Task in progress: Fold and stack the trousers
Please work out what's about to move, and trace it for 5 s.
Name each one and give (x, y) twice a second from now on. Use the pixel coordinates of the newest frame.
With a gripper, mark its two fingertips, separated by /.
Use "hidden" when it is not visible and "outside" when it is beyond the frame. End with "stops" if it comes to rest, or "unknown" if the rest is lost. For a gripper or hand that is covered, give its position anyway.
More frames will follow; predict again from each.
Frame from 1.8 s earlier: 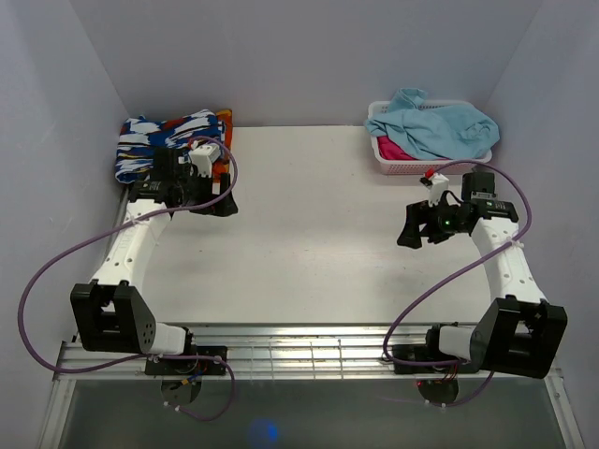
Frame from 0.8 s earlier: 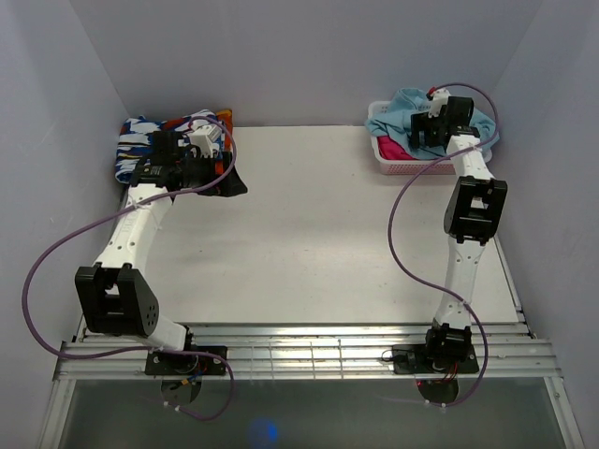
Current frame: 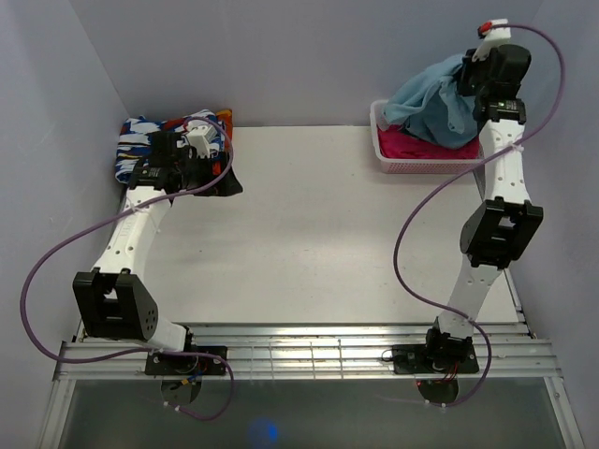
light blue trousers: (436, 105) (450, 75) (362, 179) (333, 219) (316, 245) (316, 245) (318, 245) (318, 248) (324, 253) (313, 243) (322, 228)
robot's left gripper: (217, 187)/(242, 189) (205, 175)/(232, 175) (214, 174)/(238, 184) (244, 209)/(261, 226) (254, 218)/(272, 234) (243, 210)/(263, 221) (248, 222)/(256, 225) (228, 220)/(240, 225) (215, 265)/(230, 273) (210, 240)/(210, 240) (291, 208)/(291, 208)
robot's right gripper: (458, 75)/(460, 75) outside (350, 126)/(358, 120) (356, 191)/(376, 176) (405, 215)/(428, 201) (428, 186)/(456, 179) (440, 178)/(440, 178) (439, 191)/(441, 191) (423, 208)/(447, 201) (413, 245)/(431, 239) (417, 226)/(435, 220)

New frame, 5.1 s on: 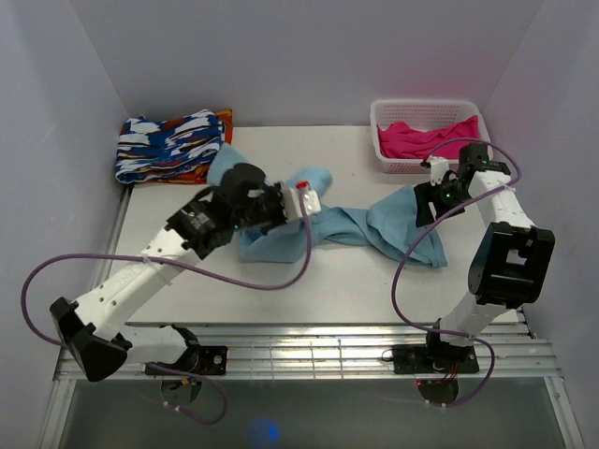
light blue trousers: (328, 224) (328, 252) (315, 249) (314, 249) (295, 242) (302, 247) (306, 251) (292, 238) (301, 254) stops
robot's left gripper: (291, 209)/(291, 209) (295, 225)/(300, 250) (194, 196)/(214, 198) (209, 212)/(229, 205) (216, 211)/(216, 211) (164, 244)/(164, 244) (151, 264)/(151, 264) (137, 245)/(137, 245) (127, 270)/(134, 268) (117, 226)/(141, 228) (138, 242)/(160, 240)
robot's right gripper: (417, 226)/(435, 220) (398, 206)/(417, 199) (309, 210)/(324, 199) (278, 219)/(294, 211) (315, 203)/(315, 203) (416, 191)/(416, 191) (503, 279)/(503, 279) (479, 220)/(480, 220) (468, 279)/(488, 269) (411, 170)/(431, 157) (309, 174)/(326, 161)

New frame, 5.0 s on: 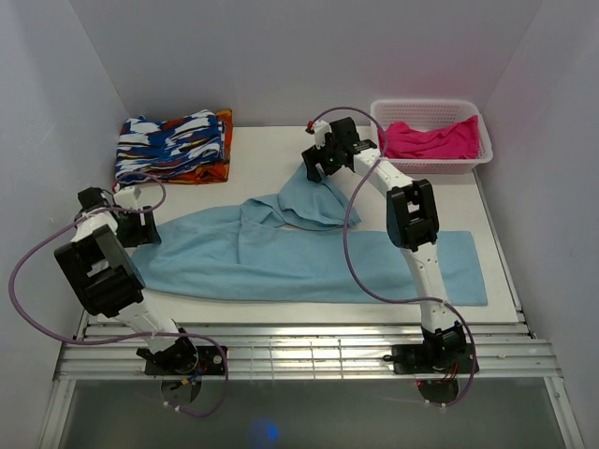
light blue trousers: (301, 254) (304, 251) (305, 261) (305, 265) (305, 266) (305, 266) (307, 265) (328, 257) (320, 264) (315, 268) (315, 268)
robot's left gripper: (138, 244)/(160, 240) (149, 242)/(149, 242) (138, 249)/(138, 249) (128, 244)/(146, 244) (136, 212)/(154, 217) (138, 213)/(155, 215) (141, 214)/(155, 216) (168, 238)/(175, 239) (152, 212)/(152, 212) (190, 231)/(201, 244) (225, 219)/(232, 229)
robot's right gripper: (308, 178)/(325, 166) (351, 151)/(351, 151) (481, 206)/(481, 206) (472, 228)/(496, 224) (461, 204)/(475, 193) (450, 230)/(455, 213) (451, 226)/(451, 226) (473, 182)/(473, 182) (499, 173)/(499, 173) (480, 261)/(480, 261) (474, 266)/(474, 266)

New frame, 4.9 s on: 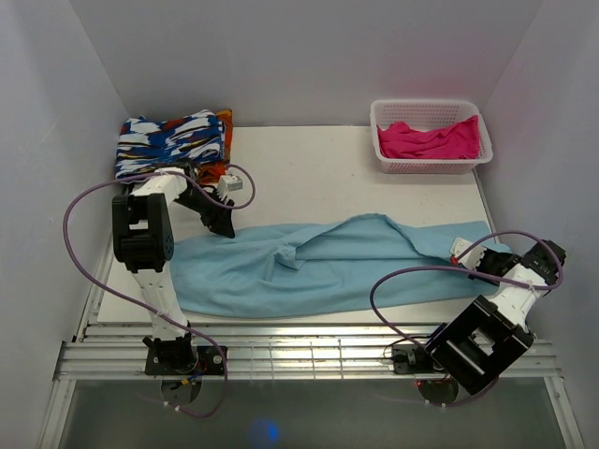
light blue trousers: (315, 268) (315, 268) (314, 253) (324, 259) (328, 262) (328, 262) (328, 261) (318, 254) (303, 234) (314, 242) (313, 243)
robot's left gripper: (231, 229)/(235, 236) (241, 237)/(241, 237) (221, 216)/(221, 216) (221, 276)/(227, 299) (204, 213)/(219, 230) (192, 222)/(207, 230) (206, 236)/(217, 239) (194, 219)/(194, 219) (175, 187)/(175, 187) (189, 238)/(189, 238) (180, 221)/(188, 222)
robot's right gripper: (476, 259)/(476, 259) (475, 240)/(475, 240) (490, 237)/(490, 237) (486, 251)/(486, 251) (484, 253)/(484, 253) (484, 253)/(484, 253) (485, 252)/(485, 252) (496, 243)/(496, 243) (498, 224)/(498, 224) (473, 239)/(473, 239) (471, 236)/(471, 236)

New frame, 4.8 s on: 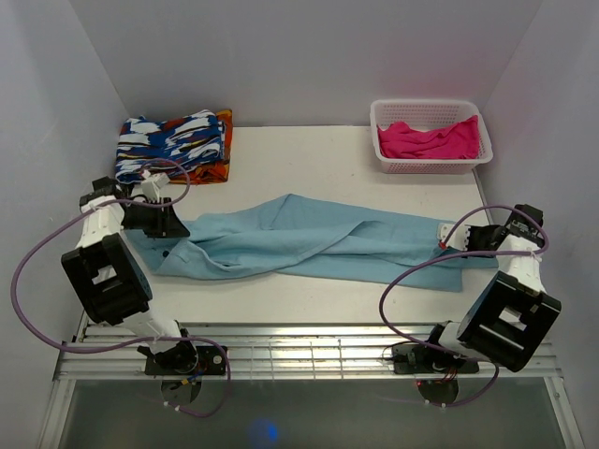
light blue trousers: (314, 243) (313, 243) (313, 242) (313, 241) (307, 222) (319, 228) (319, 234) (318, 234) (324, 239) stops
robot's left gripper: (182, 233)/(189, 233) (180, 229)/(188, 232) (175, 284)/(176, 300) (187, 303)/(185, 327) (178, 253)/(178, 253) (148, 164)/(148, 164) (176, 212)/(176, 212) (158, 243)/(158, 243) (137, 169)/(137, 169) (147, 172)/(169, 175) (132, 218)/(154, 226)
robot's right gripper: (469, 238)/(469, 238) (472, 236)/(472, 236) (473, 237)/(473, 237) (472, 237)/(472, 237) (481, 224)/(481, 224) (475, 189)/(475, 189) (443, 223)/(443, 223) (478, 245)/(478, 245) (477, 199)/(477, 199) (474, 215)/(485, 190) (442, 265)/(448, 237)

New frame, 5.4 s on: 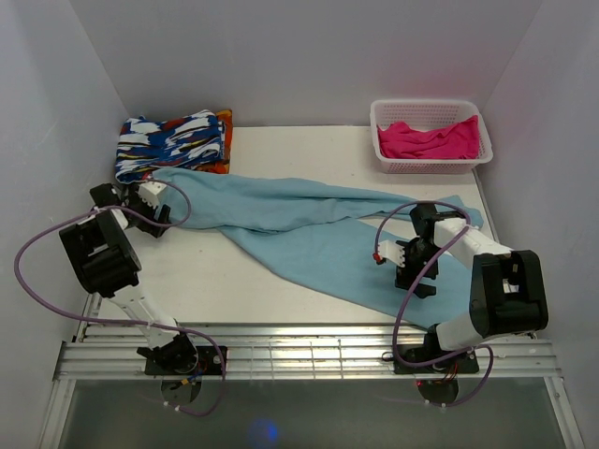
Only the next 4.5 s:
light blue trousers: (324, 239) (326, 239) (324, 235) (315, 228) stops
robot's left gripper: (152, 210)/(171, 223) (166, 215)/(166, 215) (150, 195)/(150, 195) (172, 190)/(188, 198) (124, 200)/(144, 207) (157, 217)/(172, 222) (148, 218)/(160, 223) (134, 213)/(150, 218) (157, 226)/(168, 228) (166, 228)/(174, 229)
robot's right gripper: (420, 297)/(419, 270) (418, 299)/(417, 279) (445, 263)/(445, 263) (454, 249)/(454, 249) (453, 249)/(453, 249) (453, 250)/(453, 250) (454, 249)/(454, 249) (457, 238)/(457, 238) stops

